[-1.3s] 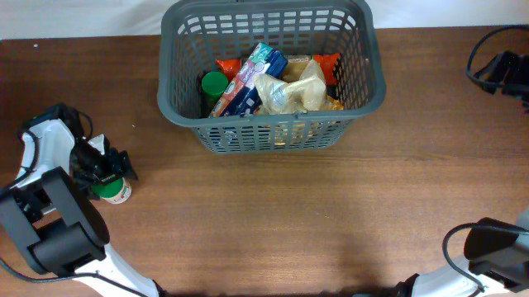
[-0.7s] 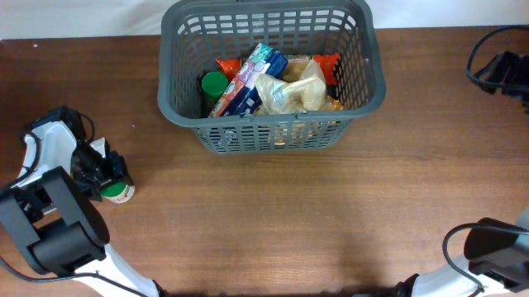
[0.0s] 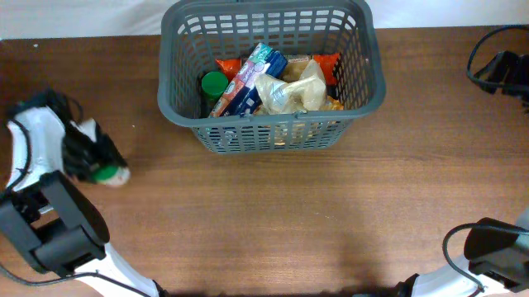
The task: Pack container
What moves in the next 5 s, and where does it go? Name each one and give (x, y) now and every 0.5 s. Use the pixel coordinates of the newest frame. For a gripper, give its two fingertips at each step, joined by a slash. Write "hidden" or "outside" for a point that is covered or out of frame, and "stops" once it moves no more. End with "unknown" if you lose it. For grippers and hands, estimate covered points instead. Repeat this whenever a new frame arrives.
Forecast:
green-lidded jar with white label: (111, 174) (58, 10) (243, 43) hidden hidden hidden (212, 58) stops
robot's left gripper: (107, 177)/(123, 168) (66, 20)/(90, 18) (225, 42)/(239, 59) (213, 62)/(227, 74) (206, 62)/(221, 73) (196, 50)/(230, 72) (133, 4)/(185, 17) (18, 82)/(67, 61) (29, 100)/(73, 78) stops
robot's right gripper: (477, 77)/(521, 95) (477, 77)/(521, 95) (477, 77)/(521, 95) (477, 77)/(521, 95) (477, 77)/(521, 95) (477, 77)/(521, 95) (477, 77)/(521, 95) (477, 77)/(521, 95) (477, 77)/(521, 95) (435, 71)/(485, 77) (436, 131)/(505, 123)

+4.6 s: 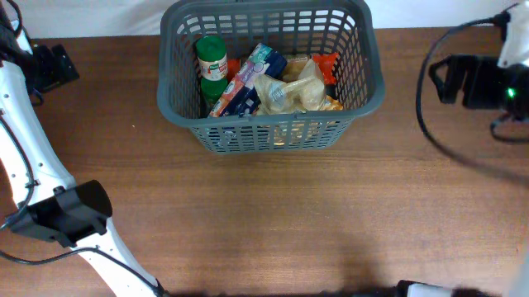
robot's left gripper: (29, 100)/(73, 78) (29, 100)/(73, 78) (29, 100)/(73, 78) (29, 100)/(73, 78) (29, 100)/(73, 78) (51, 74)/(105, 57) (117, 126)/(170, 120) (138, 180)/(181, 174) (139, 189)/(182, 182) stops
robot's right gripper: (436, 68)/(492, 67) (419, 157)/(480, 150) (381, 198)/(425, 192) stops

